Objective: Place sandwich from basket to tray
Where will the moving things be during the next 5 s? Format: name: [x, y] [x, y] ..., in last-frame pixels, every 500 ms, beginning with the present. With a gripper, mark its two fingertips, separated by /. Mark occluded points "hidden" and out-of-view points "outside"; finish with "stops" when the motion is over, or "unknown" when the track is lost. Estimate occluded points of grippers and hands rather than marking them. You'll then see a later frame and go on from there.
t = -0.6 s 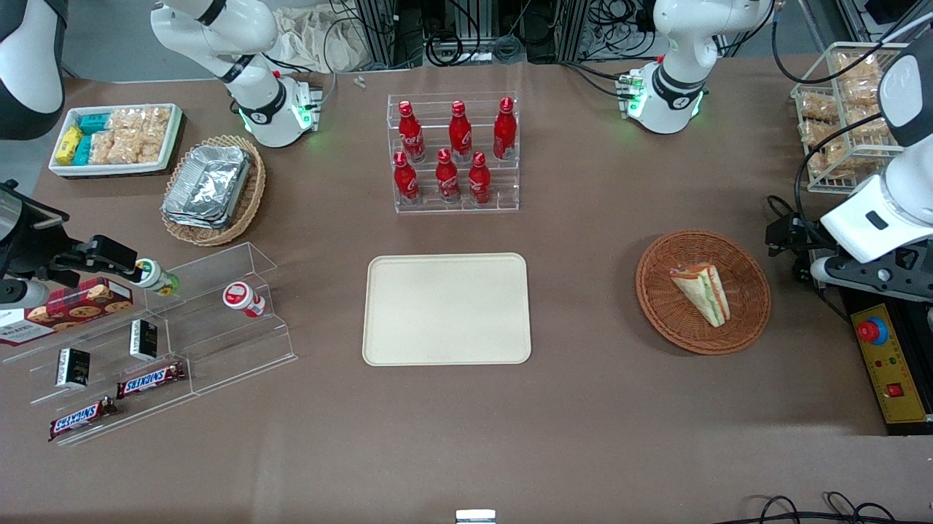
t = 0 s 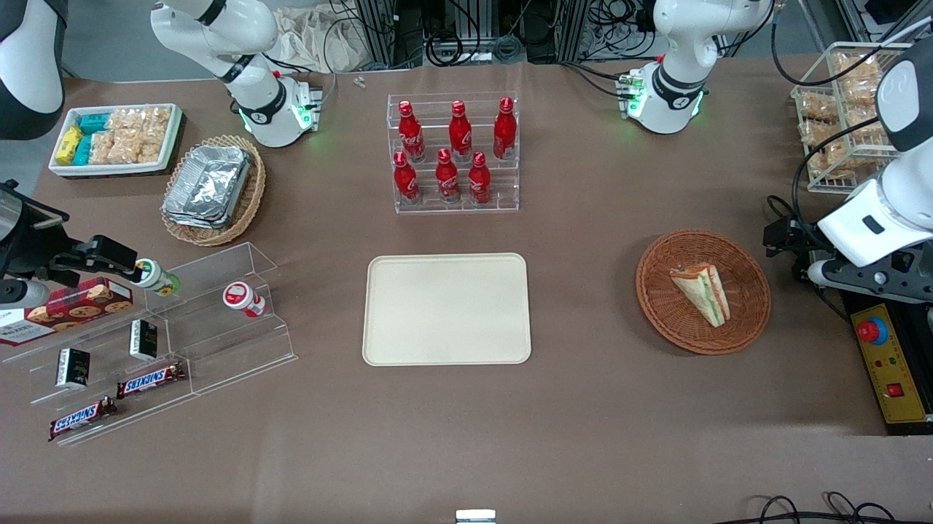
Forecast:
triangular sandwich: [703, 293] [703, 293] [703, 293] [703, 293] [703, 293] [704, 292] [710, 289] [725, 273] [708, 247] [597, 274] [544, 305]
gripper: [768, 252]/[828, 264] [751, 262]/[804, 263] [721, 277]/[762, 264] [708, 280]/[743, 262] [696, 289]/[728, 269] [693, 294]/[719, 275] [696, 295]/[706, 287] [728, 270]/[735, 265] [711, 237]/[722, 234] [578, 261]/[587, 260] [517, 307]/[525, 307]

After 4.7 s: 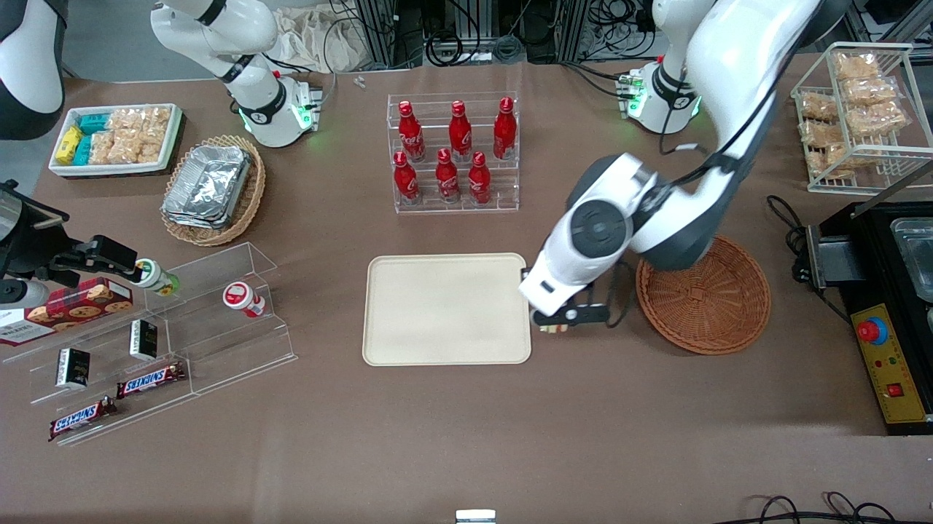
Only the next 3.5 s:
triangular sandwich: [553, 301] [536, 308] [520, 315] [507, 320] stops
gripper: [545, 286]/[554, 286] [508, 310]/[516, 310] [505, 310]/[512, 310] [497, 313]/[519, 312] [522, 314]/[567, 308] [637, 280]/[691, 282] [733, 261]/[789, 272] [748, 251]/[805, 264]

